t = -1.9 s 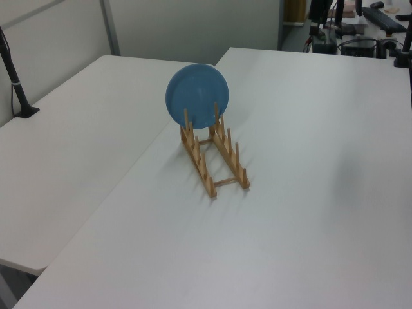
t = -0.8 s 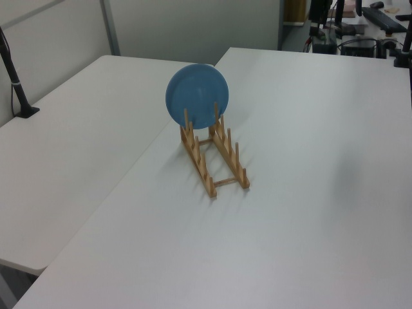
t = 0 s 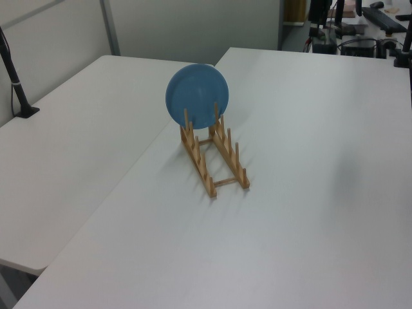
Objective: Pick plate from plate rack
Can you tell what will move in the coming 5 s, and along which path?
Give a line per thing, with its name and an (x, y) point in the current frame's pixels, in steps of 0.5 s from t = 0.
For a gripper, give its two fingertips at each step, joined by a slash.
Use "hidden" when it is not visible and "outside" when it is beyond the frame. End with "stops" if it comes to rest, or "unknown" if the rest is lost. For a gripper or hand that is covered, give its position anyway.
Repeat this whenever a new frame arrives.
gripper: (322, 25)/(313, 36) (316, 32)/(314, 43) (284, 29)/(280, 41) (249, 39)/(239, 49) (225, 63)/(215, 70) (218, 66)/(215, 68) (217, 69)/(217, 69) (216, 73)/(216, 73) (217, 63)/(211, 67) (221, 59)/(209, 67) (220, 57)/(209, 64)

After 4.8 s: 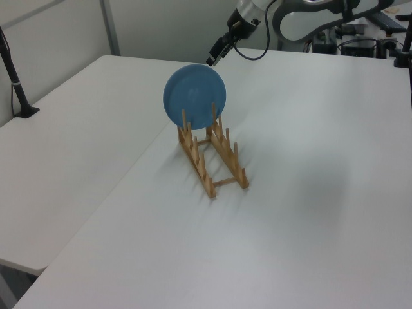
blue plate: (194, 97) (194, 97) (194, 96) (188, 89) (188, 64) (237, 68) (300, 81) (313, 108) (312, 127) (314, 134) (313, 136)
gripper: (221, 56)/(209, 64) (220, 61)/(209, 69) (215, 76)/(210, 80) (213, 77)/(212, 78) (214, 54)/(213, 54) (258, 54)/(256, 54) (316, 60)/(315, 61) (325, 94)/(325, 94) (322, 112)/(322, 113) (325, 119)/(324, 120) (324, 92)/(320, 96)

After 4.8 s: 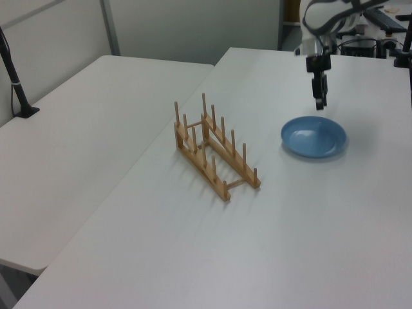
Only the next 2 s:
gripper: (324, 107)/(321, 110) (332, 45)/(323, 48) (335, 26)/(316, 29) (320, 24)/(309, 33) unknown

